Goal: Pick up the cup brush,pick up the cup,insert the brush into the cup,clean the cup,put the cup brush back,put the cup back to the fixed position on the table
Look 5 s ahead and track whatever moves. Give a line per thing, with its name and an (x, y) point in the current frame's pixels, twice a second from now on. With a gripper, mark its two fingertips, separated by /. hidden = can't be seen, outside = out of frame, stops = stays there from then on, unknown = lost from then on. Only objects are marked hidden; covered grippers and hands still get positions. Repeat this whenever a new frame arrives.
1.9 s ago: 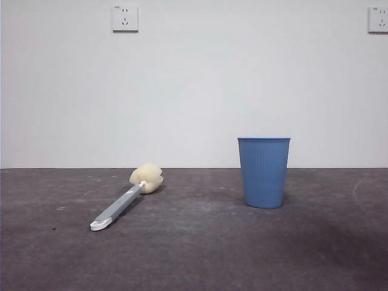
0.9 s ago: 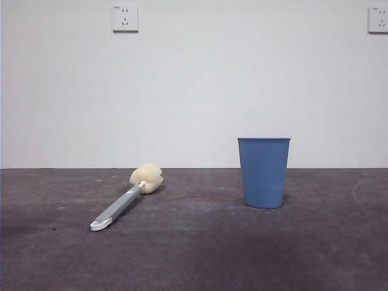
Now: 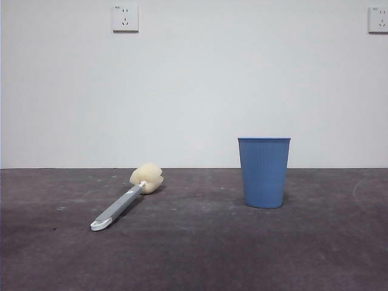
cup brush with sponge head: (130, 195) (130, 195) (130, 195) (130, 195) (136, 195) (141, 159) (126, 110) (96, 80) (91, 90) (91, 92) (97, 96)
blue ribbed cup: (264, 172) (264, 172) (264, 172) (264, 172) (264, 172) (264, 172) (264, 172) (264, 172) (264, 172) (263, 171) (266, 159)
left gripper: outside outside (55, 143)/(109, 139) (70, 201)/(127, 205) (94, 219)/(115, 222) (93, 181)/(106, 184) (58, 125)/(68, 128) (8, 87)/(14, 91) (0, 92)/(3, 97) (0, 93)/(3, 97) (0, 97)/(3, 102)
right gripper: outside outside outside outside outside outside outside (257, 142)/(314, 157) (239, 173)/(290, 180) (237, 174)/(275, 179) (242, 162)/(276, 163)

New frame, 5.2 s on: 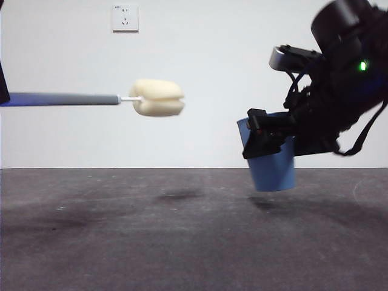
cup brush with sponge head: (100, 99) (131, 128) (145, 135) (151, 150) (155, 158) (157, 156) (153, 155) (127, 152) (106, 108) (133, 120) (152, 173)
blue ribbed cup: (269, 152) (315, 162) (290, 159) (271, 155) (262, 154) (268, 153) (266, 150) (267, 146) (298, 80) (322, 17) (323, 4)
left gripper: (0, 100)/(2, 104) outside outside (11, 148)/(16, 154) (36, 159)/(44, 167) (48, 161)/(58, 169) outside outside (5, 93)/(13, 97) (79, 137)/(92, 141) (121, 197)/(135, 201)
right gripper: (244, 157)/(279, 156) (309, 192)/(319, 178) (294, 194)/(291, 178) (280, 193)/(273, 176) (277, 193)/(266, 176) (282, 191)/(271, 174) (277, 189)/(269, 172) (274, 185)/(270, 169) (283, 103)/(304, 87) outside outside

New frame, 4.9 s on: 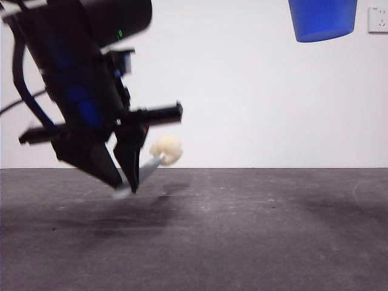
cup brush with sponge head: (152, 164) (150, 196) stops
blue ribbed cup: (322, 3) (325, 8) (306, 24) (271, 94) (261, 156) (260, 170) stops
left gripper: (121, 187)/(135, 192) (120, 219)/(136, 223) (102, 196)/(149, 196) (54, 92)/(108, 76) (14, 43)/(67, 21) (3, 37)/(55, 20) (1, 37)/(53, 21) (2, 36)/(51, 23) (26, 33)/(46, 22) (28, 33)/(39, 25) outside
right gripper: outside outside (265, 19)/(318, 29) (242, 92)/(286, 98) (236, 159)/(272, 160) (235, 174)/(273, 174) (238, 168)/(286, 167) (267, 87)/(328, 107) (291, 0)/(347, 7) (349, 24)/(373, 31) (376, 36)/(385, 42)

